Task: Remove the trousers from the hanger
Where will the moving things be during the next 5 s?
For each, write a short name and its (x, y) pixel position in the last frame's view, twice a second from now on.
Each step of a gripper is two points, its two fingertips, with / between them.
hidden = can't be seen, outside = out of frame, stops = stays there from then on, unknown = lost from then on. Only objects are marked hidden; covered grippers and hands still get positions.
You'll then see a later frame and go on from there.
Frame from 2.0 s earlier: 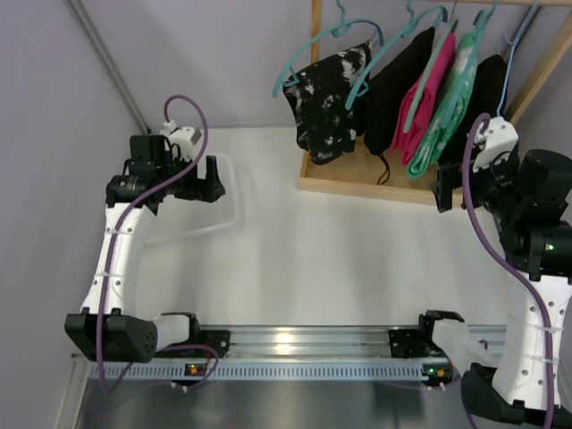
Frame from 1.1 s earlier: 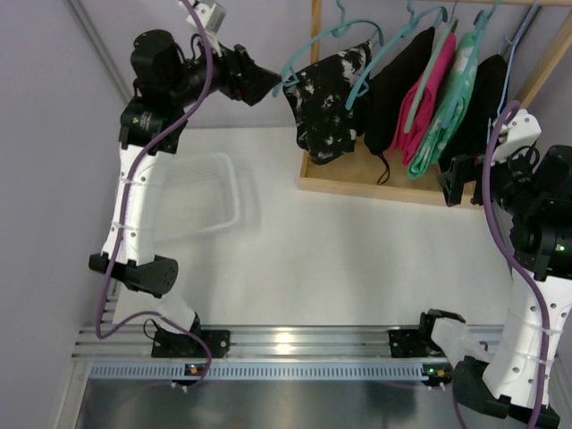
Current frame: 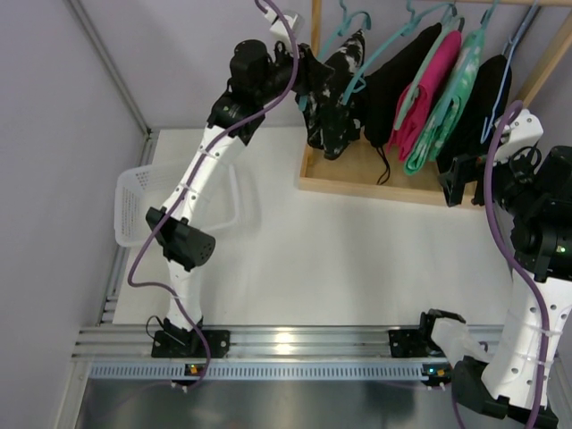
black and white patterned trousers: (337, 98) (347, 98) (342, 90) (341, 89) (341, 83) (317, 113) (296, 143) (277, 161) (275, 168) (274, 160) (284, 131)
teal plastic hanger: (335, 49) (351, 47) (344, 40) (344, 40) (345, 33) (317, 59) (289, 90) (273, 108) (268, 115) (265, 111) (263, 98)
robot's left gripper: (326, 66)/(332, 69) (329, 59)/(332, 60) (324, 49)/(328, 50) (326, 47)/(330, 48) (327, 39)/(331, 40) (292, 78)/(296, 79) (261, 116)/(265, 118) (250, 134)/(254, 136) (247, 140)/(251, 142) (247, 138)/(251, 139) (233, 127)/(252, 138)
robot's right gripper: (441, 176)/(482, 166) (442, 178)/(484, 168) (441, 180)/(483, 170) (441, 178)/(482, 169) (441, 178)/(482, 168) (434, 145)/(470, 136) (371, 106)/(392, 101) (257, 125)/(277, 123) (243, 103)/(263, 115) (235, 108)/(240, 112) (231, 110)/(231, 110)

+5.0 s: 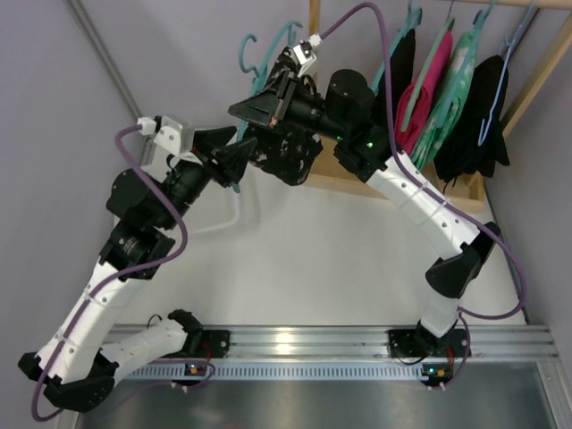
black and white patterned trousers: (285, 130) (272, 150) (273, 150) (275, 158) (283, 154) (281, 152) (286, 147) (289, 146) (286, 142) (282, 139) (285, 147)
teal plastic hanger: (263, 97) (260, 128) (265, 126) (269, 130) (273, 125) (274, 123) (276, 116) (277, 114) (277, 113) (279, 110) (299, 114)
robot's left gripper: (235, 127)/(254, 137) (180, 144)/(207, 155) (221, 196)/(248, 224) (238, 180)/(266, 209) (244, 168)/(270, 188) (242, 163)/(270, 183) (249, 159)/(279, 180) (257, 164)/(287, 188) (256, 161)/(286, 181) (268, 162)/(270, 164) (255, 163)/(257, 164)
robot's right gripper: (230, 108)/(231, 108) (239, 141)/(239, 141) (247, 134)/(247, 135) (248, 132)/(248, 132) (253, 123)/(253, 124) (253, 123)/(253, 123) (256, 113)/(256, 113) (256, 113)/(256, 114) (256, 113)/(256, 113) (258, 110)/(258, 111) (279, 117)/(279, 117)

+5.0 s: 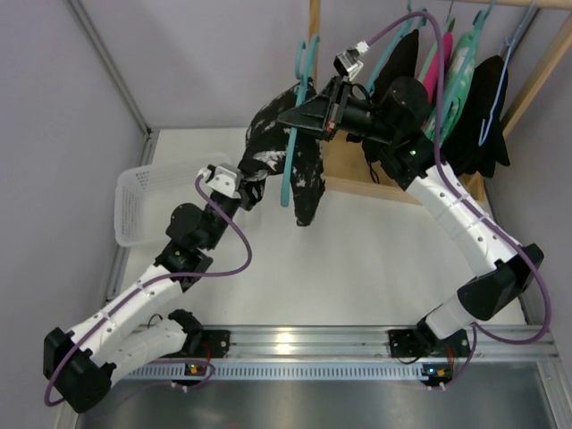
black and white patterned trousers: (285, 147) (275, 150) (318, 154) (299, 148) (304, 152) (296, 156) (281, 165) (254, 115) (192, 124) (117, 143) (129, 166)
teal plastic hanger: (299, 114) (300, 118) (311, 92) (308, 95) (307, 96) (302, 108) (296, 140) (292, 152) (291, 154) (287, 160) (286, 164)
robot's left gripper: (255, 163)/(257, 164) (251, 166)/(253, 167) (258, 164)/(278, 180) (260, 155)/(289, 178) (261, 145)/(291, 167) (275, 148)/(276, 149) (264, 138)/(265, 139) (217, 89)/(219, 89) (140, 68)/(142, 68) (98, 99)/(100, 99) (95, 125)/(97, 125)
robot's right gripper: (279, 117)/(279, 117) (284, 120)/(284, 120) (289, 99)/(289, 99) (287, 100)/(287, 100) (285, 101)/(285, 101) (280, 113)/(280, 114) (282, 149)/(282, 149) (282, 169)/(282, 169) (282, 172)/(282, 172) (276, 183)/(276, 183) (275, 187)/(275, 188)

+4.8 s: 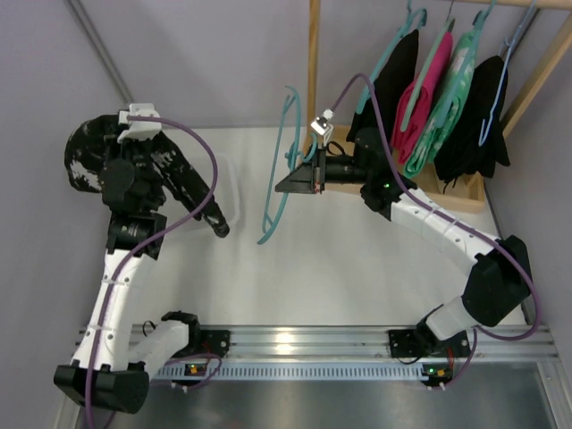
black and white patterned trousers: (139, 162) (109, 174) (185, 194) (191, 192) stops
teal plastic hanger: (286, 164) (286, 164) (286, 165) (288, 164) (290, 158) (297, 152) (310, 147) (310, 153) (303, 144) (306, 122) (308, 108)
robot's left gripper: (107, 124)/(109, 123) (99, 138)/(101, 138) (173, 172)/(175, 173) (201, 188)/(207, 192) (188, 164)/(214, 181) (212, 149)/(236, 173) (271, 178)/(289, 209) (287, 191)/(290, 196) (280, 190)/(283, 192) (266, 188)/(268, 190) (284, 149)/(287, 151)
robot's right gripper: (275, 188)/(276, 188) (275, 188)/(275, 189) (276, 190)/(276, 191) (276, 189)/(276, 189) (279, 188)/(279, 188) (283, 174)/(283, 174) (291, 161)/(291, 162) (292, 162)/(292, 162) (287, 151)/(302, 168) (310, 149)/(327, 150) (358, 125)/(377, 124)

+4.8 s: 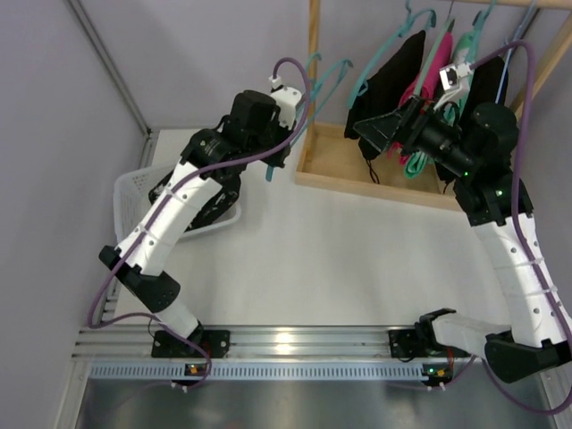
teal plastic hanger: (310, 107) (303, 110) (298, 113) (294, 114) (293, 110) (299, 111) (304, 101) (319, 72) (347, 41) (353, 34) (356, 37)
robot's left gripper: (284, 150)/(288, 151) (283, 158)/(286, 160) (277, 157)/(280, 159) (273, 160)/(276, 162) (260, 161)/(271, 167) (266, 163)/(277, 169) (268, 150)/(272, 152) (290, 122)/(294, 125) (307, 85)/(311, 87) (320, 86)/(323, 88) (322, 77)/(326, 78)
robot's right gripper: (357, 124)/(377, 125) (336, 110)/(347, 112) (291, 109)/(309, 116) (276, 116)/(277, 117) (281, 111)/(281, 111) (281, 113)/(281, 113) (286, 102)/(300, 120) (375, 86)/(393, 97) (395, 94)/(414, 101) (397, 101)/(417, 109) (400, 104)/(420, 111)

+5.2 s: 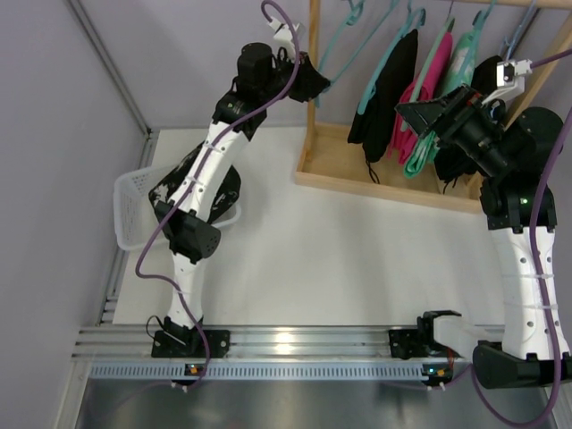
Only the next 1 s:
teal plastic hanger: (357, 38) (350, 39) (344, 41)
robot's left gripper: (325, 80)/(328, 82) (299, 81)/(326, 91) (254, 114)/(282, 126)
robot's right gripper: (400, 104)/(420, 111) (400, 110)/(422, 115) (397, 129)/(423, 127)

